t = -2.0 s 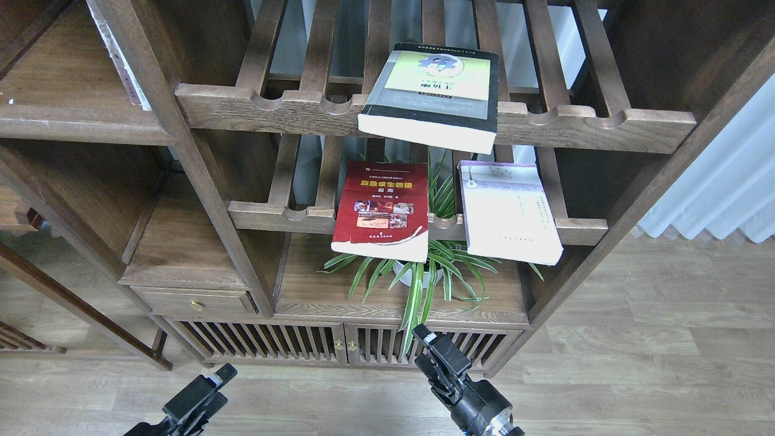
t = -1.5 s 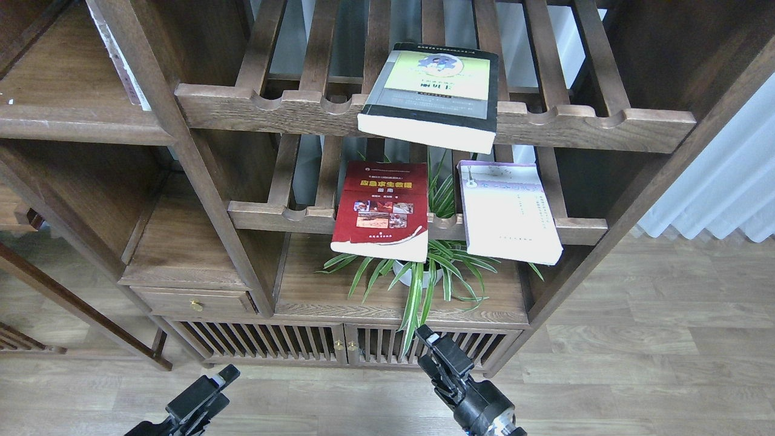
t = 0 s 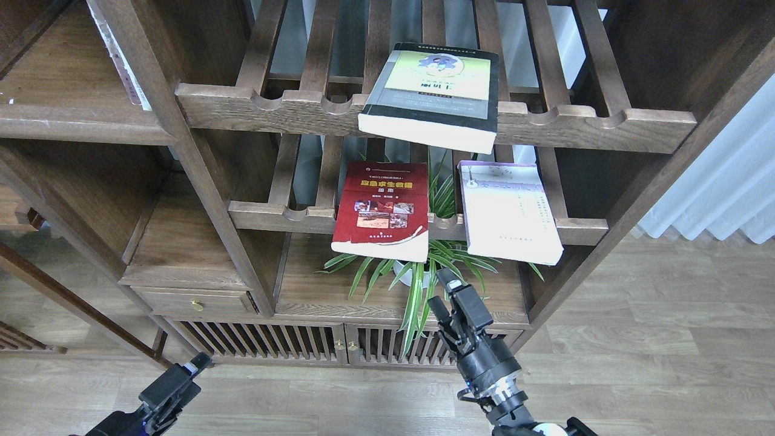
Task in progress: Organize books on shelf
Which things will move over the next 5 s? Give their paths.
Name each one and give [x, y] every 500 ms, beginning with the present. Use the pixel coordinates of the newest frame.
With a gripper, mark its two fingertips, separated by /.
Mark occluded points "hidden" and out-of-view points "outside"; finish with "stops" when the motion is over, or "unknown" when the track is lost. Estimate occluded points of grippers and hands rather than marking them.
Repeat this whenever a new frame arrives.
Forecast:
white and lavender book: [509, 211] [509, 211] [509, 211] [506, 207] [494, 241] [478, 275] [431, 340] [377, 375] [367, 383] [356, 392] [353, 398]
robot's left gripper: [190, 351]/[229, 388] [177, 347]/[218, 382] [172, 340]/[213, 375] [169, 339]/[210, 374] [168, 337]/[209, 372] [172, 346]/[212, 382] [201, 370]/[236, 409] [257, 369]/[291, 409] [306, 371]/[339, 411] [337, 378]/[360, 405] [350, 397]/[352, 400]
robot's right gripper: [461, 273]/[415, 293] [510, 252]/[463, 257] [524, 245]/[487, 245] [524, 232]/[509, 232] [505, 262]/[502, 262] [480, 330]/[477, 331] [438, 362]/[434, 363] [395, 393]/[390, 396] [379, 408]/[374, 411] [378, 413]/[373, 417] [385, 412]/[369, 424]

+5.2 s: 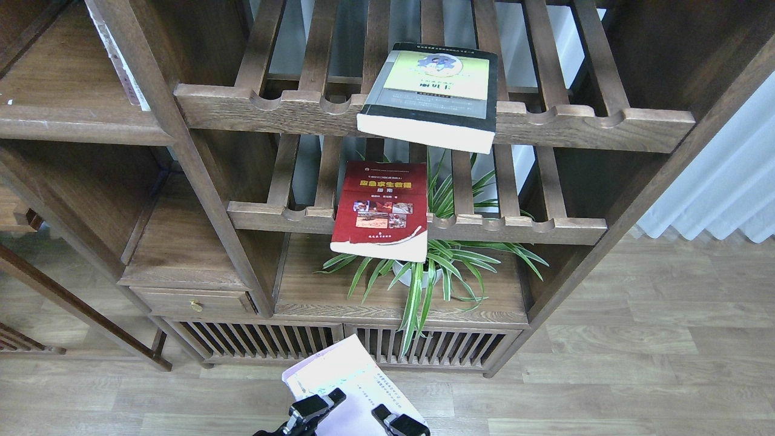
white and lavender book: [354, 400] [233, 362] [78, 280] hidden hidden hidden hidden [71, 35] stops
robot's left gripper: [340, 394]/[342, 396] [219, 349]/[222, 351] [52, 258]/[55, 261] outside outside outside outside outside outside outside outside/[31, 177]
robot's right gripper: [397, 406]/[361, 434] [414, 409]/outside [418, 413]/outside [423, 420]/outside [427, 427]/outside outside outside [434, 431]/outside [444, 422]/outside [449, 404]/[408, 430] [447, 393]/[406, 418]

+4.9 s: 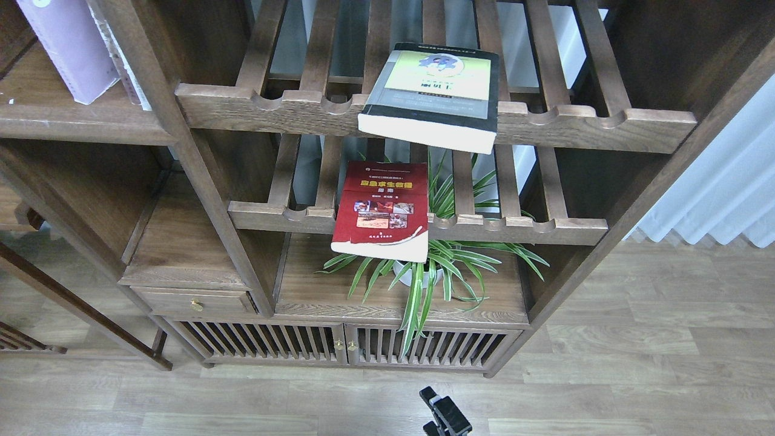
red book: [383, 210] [383, 210] [383, 210] [383, 210] [383, 210] [383, 209] [383, 211] [375, 246] [360, 291] [344, 341] [332, 378]
robot's left gripper: outside/[11, 133] [9, 215]/[76, 251] [48, 310]/[103, 339] [47, 322]/[102, 349] [48, 321]/[102, 349] [49, 322]/[103, 350] [46, 324]/[101, 351] [82, 331]/[132, 359] [173, 341]/[214, 371] [225, 353]/[262, 383] [264, 352]/[301, 381]
robot's right gripper: [447, 400]/[406, 426] [449, 357]/[409, 383] [421, 310]/[382, 340] [399, 259]/[357, 292] [401, 235]/[360, 268] [413, 223]/[375, 251] [406, 229]/[397, 235] [390, 289]/[389, 290] [374, 344]/[372, 346] [357, 382]/[355, 384] [353, 404]/[351, 407]

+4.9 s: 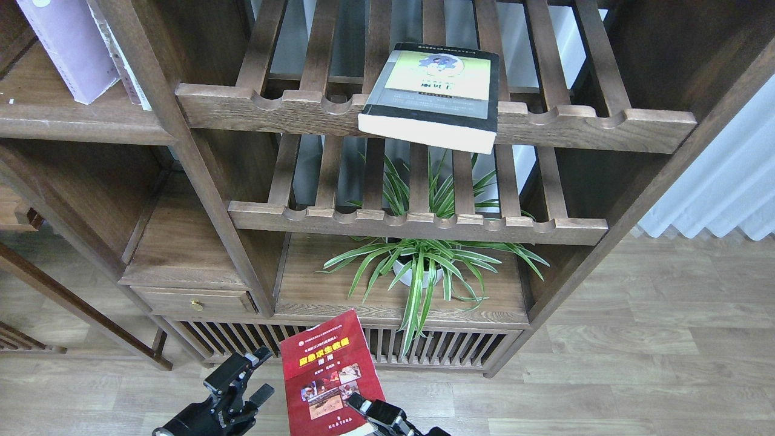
red book: [332, 378] [331, 377] [326, 384] [323, 390] [321, 391] [320, 390] [315, 393] [306, 392] [280, 381] [251, 376] [173, 376]
robot's left gripper: [260, 353]/[297, 382] [275, 353]/[311, 383] [266, 363]/[301, 393] [283, 360]/[311, 384] [298, 356]/[317, 374] [303, 365]/[310, 371] [292, 370]/[298, 377] [277, 378]/[280, 381] [266, 385]/[268, 387] [231, 357]/[234, 359] [117, 352]/[121, 354]
robot's right gripper: [354, 402]/[352, 404] [350, 408]/[348, 411] [347, 413]/[345, 415] [345, 417]/[343, 419] [344, 424]/[342, 427] [345, 419]/[343, 422] [353, 400]/[344, 412] [372, 385]/[340, 434] [373, 378]/[341, 425] [376, 382]/[344, 429] [385, 387]/[354, 433]

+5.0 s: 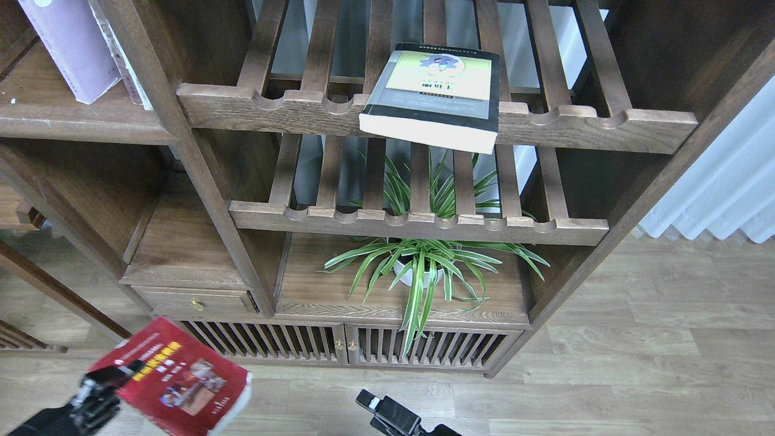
red book: [174, 378] [46, 261] [8, 182] [0, 99] [0, 6] hidden [0, 0] [16, 0] [40, 2] [57, 23] [62, 35]
robot's left gripper: [119, 352]/[122, 355] outside/[2, 248] outside outside outside outside outside outside outside outside outside
robot's right gripper: [385, 387]/[354, 433] [387, 391]/outside [389, 393]/outside [388, 394]/outside [387, 395]/outside [387, 396]/outside [387, 401]/outside [387, 404]/outside [387, 403]/outside [387, 403]/outside [406, 380]/[372, 420]

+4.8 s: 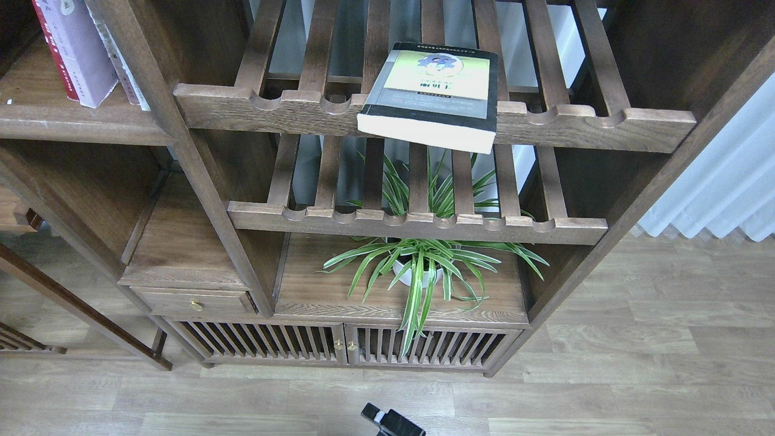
robot's left gripper: outside outside outside/[1, 56] [21, 105]/[68, 156] [80, 191]/[121, 232] [62, 241]/[105, 279] [48, 269]/[93, 305] [45, 267]/[91, 303] [40, 264]/[87, 301] stops
robot's right gripper: [392, 397]/outside [415, 369]/[380, 405] [422, 363]/[385, 397] [426, 356]/[387, 387] [416, 312]/[374, 342] [409, 238]/[359, 268] [404, 166]/[348, 204] [431, 110]/[368, 148] [451, 100]/[387, 135] [456, 94]/[401, 122] [452, 99]/[409, 120]

